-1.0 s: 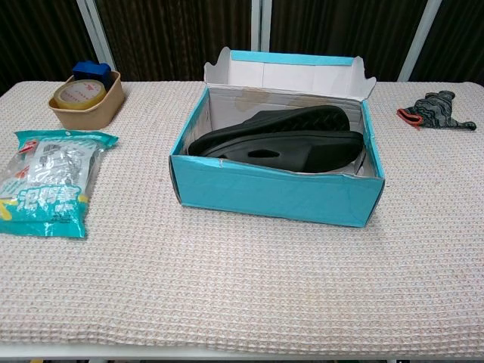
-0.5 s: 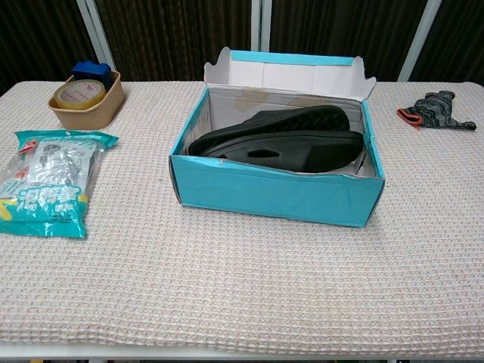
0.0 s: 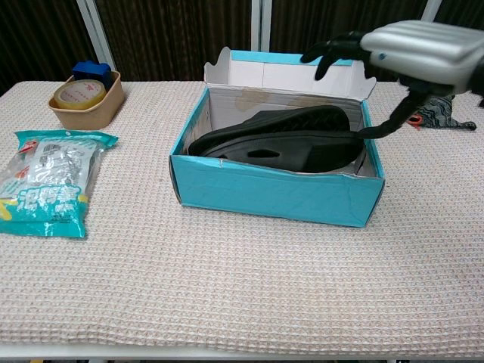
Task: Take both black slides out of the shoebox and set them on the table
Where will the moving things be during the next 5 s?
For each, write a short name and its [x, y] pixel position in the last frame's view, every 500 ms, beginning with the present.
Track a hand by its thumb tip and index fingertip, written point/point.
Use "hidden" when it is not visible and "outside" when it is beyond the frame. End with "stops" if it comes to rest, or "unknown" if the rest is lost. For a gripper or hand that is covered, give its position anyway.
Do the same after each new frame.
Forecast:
black slide sandal: [278, 154] [276, 152] [275, 135] [301, 74] [467, 79] [461, 165] [460, 169] stops
black slide sandal: [271, 136] [271, 136] [272, 138] [278, 142] [278, 142] [278, 142] [278, 142] [278, 142] [278, 142] [276, 142] [272, 141]
turquoise shoebox: [278, 147] [278, 147] [280, 148] [291, 149] stops
left robot hand: outside outside outside outside outside outside outside [150, 89]/[184, 42] [262, 129]/[281, 92] [250, 166]/[280, 123] [252, 158]/[280, 121]
right robot hand: [357, 135]/[302, 61] [310, 162]/[243, 98] [295, 145]/[234, 90] [327, 92]/[267, 34] outside [482, 170]/[444, 104] outside outside outside outside outside

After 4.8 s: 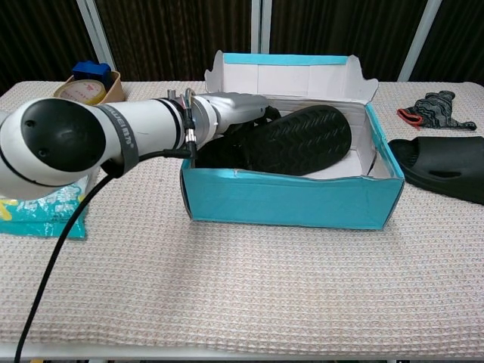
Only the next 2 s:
black slide sandal: [275, 144] [268, 135] [193, 34] [60, 91] [78, 141]
left robot hand: [250, 166]/[280, 130] [256, 145]/[281, 108] [157, 44]/[189, 2] [39, 102]/[57, 53] [59, 160]/[78, 98]

